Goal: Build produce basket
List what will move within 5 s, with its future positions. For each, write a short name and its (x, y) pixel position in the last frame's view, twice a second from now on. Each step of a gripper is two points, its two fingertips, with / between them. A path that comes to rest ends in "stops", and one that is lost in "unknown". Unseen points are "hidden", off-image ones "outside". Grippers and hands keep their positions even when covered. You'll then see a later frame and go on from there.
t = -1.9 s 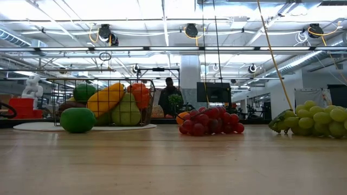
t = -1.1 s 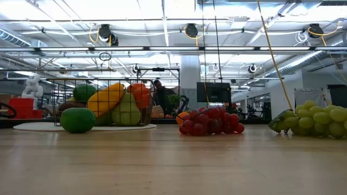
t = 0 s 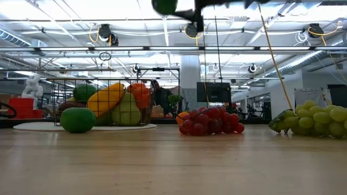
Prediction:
dark green mango: (164, 4) (155, 62) (147, 75) (145, 81) (143, 84) stops
green lime: (78, 120) (78, 120) (78, 120) (78, 120) (78, 120) (78, 120) (78, 120) (78, 120) (74, 120) (83, 101) (107, 59)
robot's left gripper: outside (107, 3)/outside (106, 12)/outside (106, 15)/outside (91, 28)/(103, 15) (89, 50)/(83, 32) (75, 84)/(46, 77) (82, 107)/(57, 110) (90, 117)/(65, 122) (81, 121)/(66, 123) (109, 69)/(103, 60)
robot's right gripper: outside/(171, 11) (156, 50)/(162, 63) (149, 64)/(156, 75) (147, 62)/(155, 76) (157, 22)/(163, 40) outside/(176, 1) outside outside outside outside/(217, 3) outside/(228, 10)

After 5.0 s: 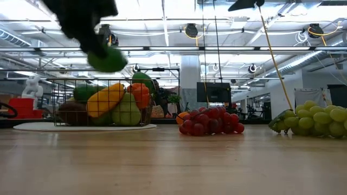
green lime: (107, 59) (132, 13) (145, 8) hidden hidden hidden (151, 0) (150, 1) (144, 14) (130, 47) (127, 76)
robot's left gripper: (109, 69)/(103, 60) (133, 21)/(134, 12) (144, 13)/(151, 5) (151, 0)/outside outside outside outside outside (145, 12)/(150, 7) (128, 51)/(132, 47) (126, 72)/(129, 68)
robot's right gripper: outside/(228, 10) (208, 6)/(218, 20) (206, 5)/(211, 17) (207, 8)/(210, 15) (207, 9)/(210, 15) (207, 9)/(210, 14) (207, 9)/(210, 14) (207, 8)/(210, 15) (205, 6)/(209, 14) (206, 8)/(209, 15) (207, 12)/(210, 17)

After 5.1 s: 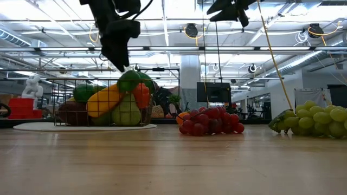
cluster of small oranges: (191, 118) (191, 118) (191, 118) (191, 118) (191, 118) (191, 118) (191, 118) (189, 118) (185, 111) (187, 82) (197, 46)
robot's left gripper: (124, 72)/(129, 66) (114, 55)/(126, 48) (115, 41)/(121, 35) (113, 32)/(116, 28) (118, 31)/(121, 27) (122, 31)/(125, 28) (122, 33)/(126, 30) (126, 34)/(129, 31) stops
robot's right gripper: (208, 14)/(211, 19) (211, 24)/(213, 29) (197, 38)/(200, 43) (189, 61)/(194, 67) (185, 92)/(196, 102) (188, 97)/(197, 105) (187, 98)/(194, 104) (188, 102)/(194, 107) (190, 103)/(190, 104) (189, 70)/(189, 70) (208, 30)/(208, 30)

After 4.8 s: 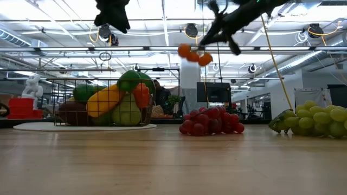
cluster of small oranges: (195, 55) (200, 34) (205, 13) (208, 0) (209, 0) (210, 0) (204, 6) (194, 17) (194, 22) (194, 28) (196, 30)
robot's left gripper: (127, 32)/(129, 29) (122, 33)/(124, 29) (129, 24)/(133, 18) (141, 8)/(144, 1) (142, 4)/outside outside outside outside (193, 13)/(202, 4) (194, 22)/(202, 16) (196, 23)/(199, 20)
robot's right gripper: (201, 45)/(201, 45) (214, 8)/(214, 8) outside outside outside outside outside (203, 9)/(203, 9) (200, 13)/(200, 13) (202, 18)/(202, 18) (201, 19)/(202, 19)

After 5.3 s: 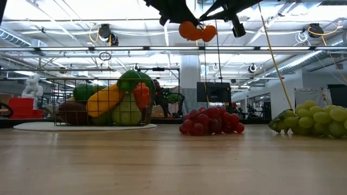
cluster of small oranges: (197, 31) (189, 29) (146, 26) (108, 47) (86, 67) (73, 83) (71, 89) stops
robot's left gripper: (197, 23)/(198, 23) (189, 22)/(190, 21) (150, 18)/(150, 18) (99, 54)/(99, 53) (82, 70)/(82, 70) (83, 72)/(87, 68) (101, 54)/(107, 49) (123, 27)/(128, 18) (169, 28)/(172, 15) (172, 105)/(175, 104) (181, 110)/(179, 116)
robot's right gripper: (201, 18)/(201, 19) (199, 3)/(202, 14) outside/(208, 14) (204, 0)/(208, 15) outside/(208, 11) outside/(207, 8) (206, 4)/(212, 21) outside/(230, 16) outside/(243, 0) outside outside

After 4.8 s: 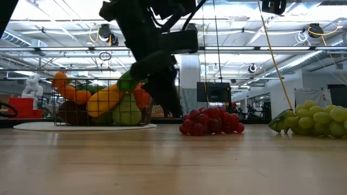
bunch of red grapes: (211, 121) (211, 121) (211, 121) (211, 121) (197, 97) (181, 33) hidden hidden hidden hidden hidden
robot's left gripper: (178, 110)/(178, 116) (181, 114)/(179, 118) (181, 121)/(179, 123) (180, 123)/(179, 123) (183, 81)/(183, 81) (178, 4)/(178, 3) outside outside outside outside outside
robot's right gripper: outside outside outside outside outside/(242, 1) outside/(233, 7) outside outside outside outside outside

